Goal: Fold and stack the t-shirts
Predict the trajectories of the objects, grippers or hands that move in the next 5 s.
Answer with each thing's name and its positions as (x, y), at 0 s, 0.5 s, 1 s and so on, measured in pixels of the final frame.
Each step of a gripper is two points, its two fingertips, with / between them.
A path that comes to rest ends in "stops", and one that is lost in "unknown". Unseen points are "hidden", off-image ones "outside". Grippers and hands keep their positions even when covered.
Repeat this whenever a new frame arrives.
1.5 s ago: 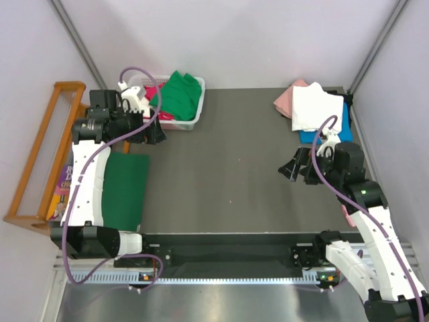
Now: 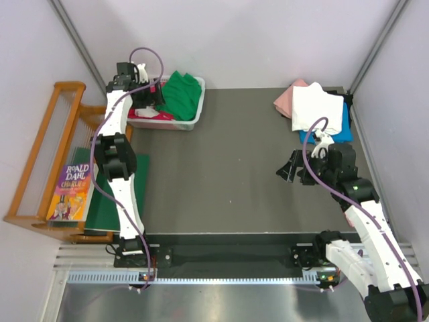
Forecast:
green t-shirt: (179, 97) (179, 97) (179, 97) (179, 97) (179, 97) (179, 97) (179, 97) (185, 93) (219, 148) (225, 163) (228, 196)
robot's left gripper: (147, 107)/(165, 103) (149, 110)/(166, 107) (153, 111)/(168, 109) (153, 108)/(170, 107) (152, 102)/(167, 101) (154, 104)/(166, 103) (160, 103)/(160, 103) (170, 82)/(170, 82) (203, 97)/(203, 97) (227, 152)/(227, 152) (225, 158)/(225, 158)

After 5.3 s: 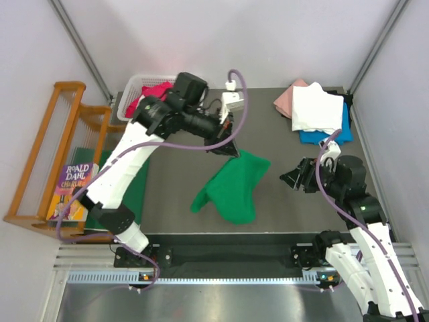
green t-shirt: (235, 187) (247, 170) (252, 157) (229, 158) (218, 158) (218, 158) (218, 158) (216, 156) (209, 158) (205, 161) (205, 161)
robot's left gripper: (240, 155)/(240, 155) (295, 158)/(295, 158) (202, 150)/(203, 150) (202, 159)/(211, 171) (231, 158)/(243, 168) (236, 151)/(249, 162) (239, 160)/(240, 161) (223, 141)/(223, 141) (184, 147)/(184, 147) (170, 154)/(170, 154) (166, 156)/(166, 156)
robot's right gripper: (281, 175)/(293, 176) (290, 169)/(304, 167) (285, 173)/(299, 172) (281, 178)/(295, 178) (279, 180)/(293, 181) (278, 178)/(291, 179) (278, 179)/(290, 179) (274, 181)/(285, 182) (259, 161)/(268, 164) (248, 140)/(256, 142) (243, 130)/(250, 132)

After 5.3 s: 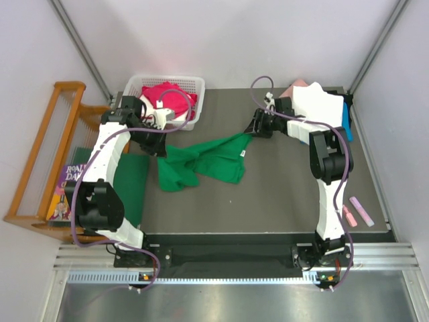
green t-shirt: (204, 161) (204, 161) (211, 159) (228, 152) (237, 162) (235, 197) (246, 201) (239, 193) (233, 184) stops
robot's left gripper: (166, 156)/(166, 156) (167, 156)/(167, 156) (166, 156)/(166, 156) (167, 155)/(167, 155) (204, 175)/(204, 175) (186, 184)/(186, 185) (186, 197)/(186, 198) (178, 165)/(178, 165) (185, 145)/(195, 155) (205, 158)/(217, 169) (199, 157)/(214, 167)
robot's right gripper: (244, 133)/(251, 135) (248, 135)/(255, 137) (246, 133)/(249, 134) (253, 141)/(253, 141) (282, 120)/(282, 120) (304, 155)/(304, 155) (300, 160)/(301, 160) (278, 143)/(278, 143) (276, 132)/(276, 133) stops

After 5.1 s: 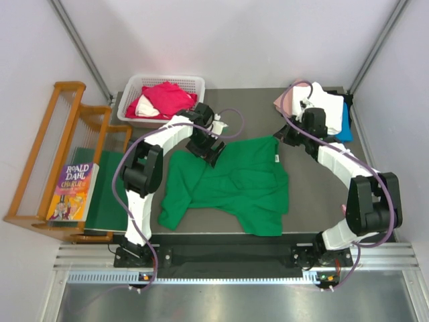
green t-shirt: (232, 183) (232, 183) (231, 182) (226, 177) (231, 176) (237, 175) (242, 174) stops
robot's left gripper: (199, 157)/(213, 167) (200, 159)/(206, 163) (195, 156)/(195, 156) (174, 151)/(174, 151) (164, 157)/(165, 158) (180, 172)/(190, 183) (185, 183)/(196, 191) (182, 169)/(194, 176) (186, 173)/(191, 175) (186, 178)/(189, 179) (183, 177)/(183, 177)
robot's right gripper: (276, 135)/(276, 135) (276, 135)/(276, 135) (283, 135)/(283, 135) (280, 128)/(280, 128) (290, 125)/(290, 125) (291, 112)/(292, 112) (284, 126)/(284, 126) stops

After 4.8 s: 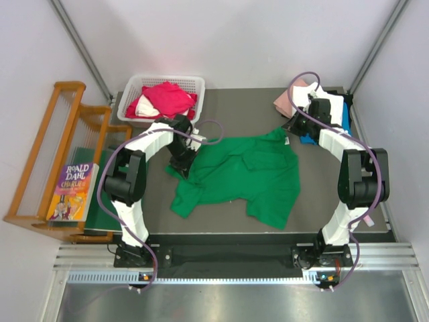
robot's left gripper: (187, 178)/(187, 178) (172, 172)/(172, 172) (170, 175)/(170, 175) (170, 175)/(170, 175) (170, 175)/(170, 175) (170, 175)/(170, 175) (170, 176)/(170, 176) (170, 176)/(170, 176) (170, 176)/(170, 176) (170, 175)/(170, 175) (169, 172)/(169, 172)
robot's right gripper: (283, 128)/(283, 128) (282, 121)/(282, 122) (286, 131)/(294, 134) (286, 133)/(291, 135) (279, 132)/(283, 134) (279, 134)/(283, 135) (282, 137)/(285, 138) (282, 137)/(284, 137) (281, 137)/(281, 137) (281, 130)/(281, 130) (280, 128)/(284, 130)

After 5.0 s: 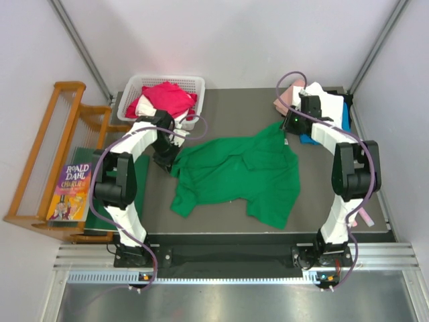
green t-shirt: (242, 173) (242, 173) (242, 173) (242, 173) (242, 173) (242, 173) (242, 173) (241, 170) (240, 167) (241, 152) (263, 163)
robot's left gripper: (169, 172)/(169, 172) (169, 173)/(169, 173) (169, 173)/(169, 173) (169, 175)/(169, 175) (170, 175)/(170, 175) (170, 176)/(170, 176) (170, 176)/(170, 176) (170, 147)/(170, 147) (166, 145)/(166, 145) (144, 92)/(144, 92) (101, 132)/(101, 132)
robot's right gripper: (280, 128)/(284, 130) (279, 138)/(283, 139) (280, 138)/(284, 139) (285, 137)/(289, 139) (283, 138)/(287, 139) (281, 139)/(284, 140) (281, 139)/(281, 139) (286, 114)/(286, 114) (288, 115)/(288, 115) (322, 99)/(322, 99) (381, 146)/(381, 146)

